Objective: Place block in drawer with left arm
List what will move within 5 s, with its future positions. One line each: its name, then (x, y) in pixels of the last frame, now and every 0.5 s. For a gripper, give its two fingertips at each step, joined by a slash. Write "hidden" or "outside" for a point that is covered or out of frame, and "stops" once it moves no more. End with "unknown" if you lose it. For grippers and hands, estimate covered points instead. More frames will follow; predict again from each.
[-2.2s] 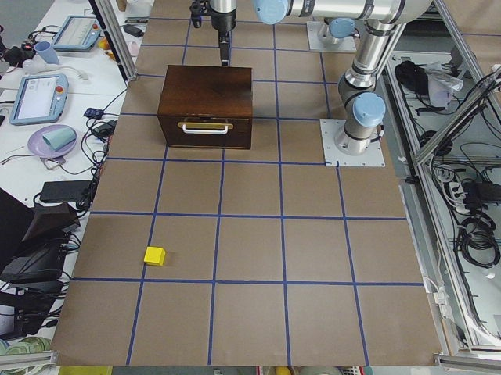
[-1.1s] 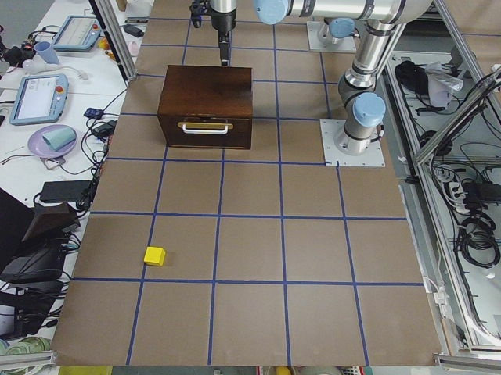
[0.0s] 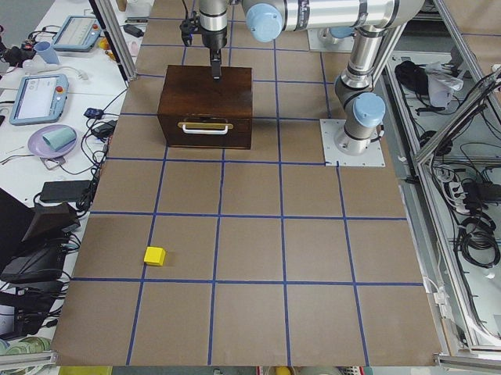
wooden drawer with white handle: (205, 125) (205, 125) (205, 125) (205, 125) (205, 125) (205, 125) (205, 126) (205, 128) (205, 130) (204, 133) (204, 136)
robot's left gripper: (216, 84)/(215, 66) (198, 115)/(198, 97) (182, 139)/(186, 119) (189, 148)/(192, 127) (196, 150)/(200, 128) (201, 150)/(204, 129) (201, 152)/(204, 134) (201, 157)/(203, 139) (202, 161)/(204, 143) (202, 166)/(203, 147) (202, 171)/(203, 152)

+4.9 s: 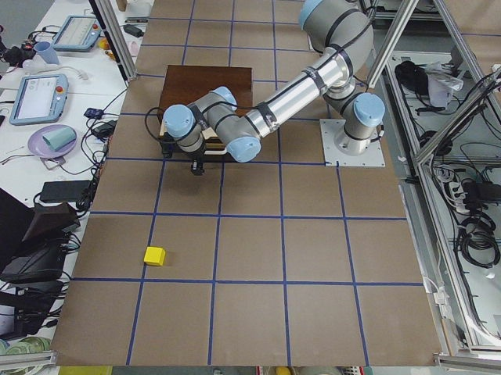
robot's left gripper: (202, 171)/(204, 152) (203, 174)/(204, 155) (203, 178)/(204, 159) (202, 179)/(203, 160) (204, 183)/(205, 164) (205, 185)/(206, 165) (205, 184)/(205, 162) (204, 186)/(204, 163) (191, 199)/(191, 175) (174, 216)/(175, 191) (162, 230)/(166, 205)

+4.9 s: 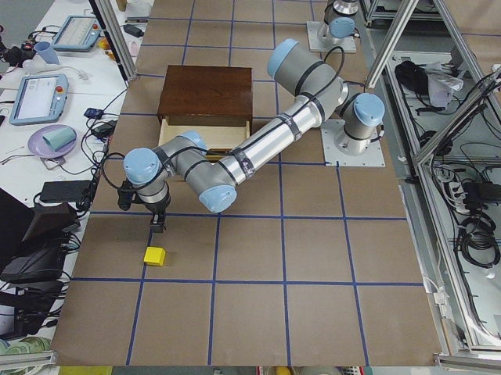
yellow block: (155, 256) (155, 256) (155, 256) (155, 256) (155, 256) (155, 256) (155, 256) (155, 256) (155, 256) (157, 251) (163, 236)
robot's left gripper: (163, 228)/(167, 203) (152, 241)/(158, 216) (145, 249)/(152, 224) (146, 251)/(152, 227) (149, 257)/(155, 233) (150, 265)/(157, 240) (148, 265)/(156, 241) (149, 265)/(157, 242) (150, 263)/(157, 245) (150, 260)/(155, 247) (155, 245)/(161, 231)

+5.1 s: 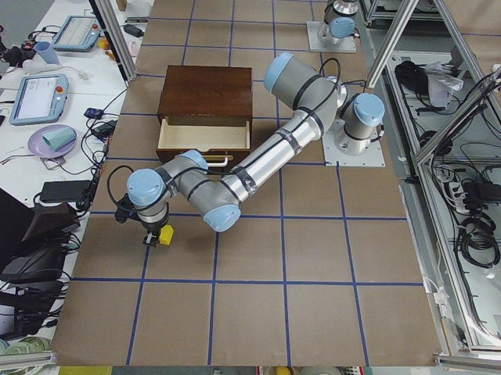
yellow block: (164, 234) (182, 205) (195, 175) (197, 144) (198, 133) (200, 135) (201, 137) stops
robot's left gripper: (157, 242)/(162, 228) (177, 213)/(182, 199) (191, 178)/(194, 164) (192, 144)/(194, 132) (194, 141)/(195, 130) (196, 141)/(197, 130) (199, 143)/(200, 132) (201, 146)/(201, 131) (202, 141)/(203, 122) (212, 114)/(212, 94) (228, 79)/(227, 62)

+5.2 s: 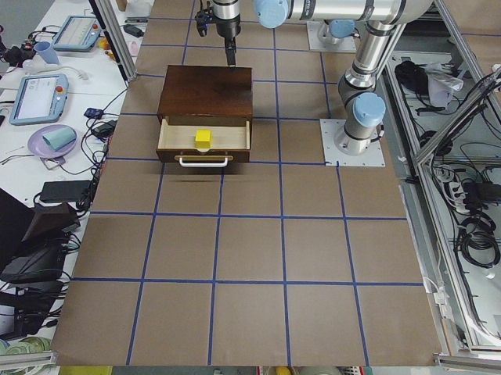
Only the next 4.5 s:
robot's left gripper: (232, 72)/(231, 55) (236, 63)/(236, 47) (236, 61)/(236, 45) (236, 61)/(236, 45) (235, 62)/(235, 46) (229, 62)/(229, 46) stops

